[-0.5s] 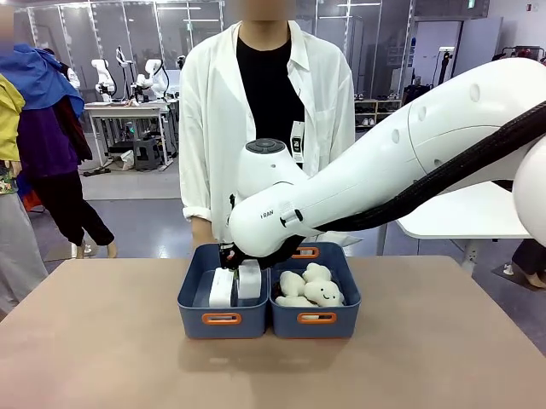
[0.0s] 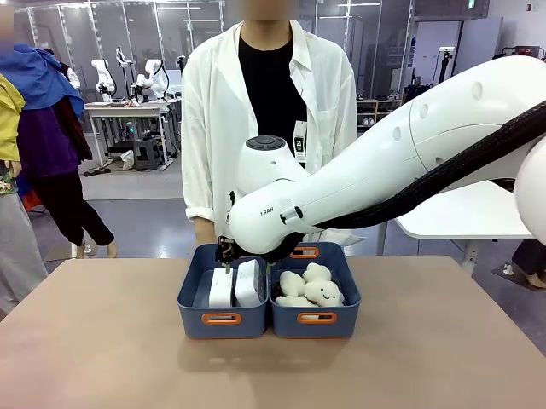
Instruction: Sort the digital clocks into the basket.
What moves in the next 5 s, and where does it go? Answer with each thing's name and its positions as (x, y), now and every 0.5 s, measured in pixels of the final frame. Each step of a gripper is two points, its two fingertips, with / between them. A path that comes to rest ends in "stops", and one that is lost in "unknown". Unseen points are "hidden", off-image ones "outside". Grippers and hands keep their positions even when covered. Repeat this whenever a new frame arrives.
robot's right gripper: (263, 271)/(228, 270) (264, 265)/(228, 264) (264, 266)/(228, 265) (264, 266)/(228, 265) (281, 253)/(243, 244) (291, 249)/(253, 237) (291, 249)/(253, 237) (301, 251)/(265, 231) (389, 254)/(374, 215) (544, 273)/outside outside

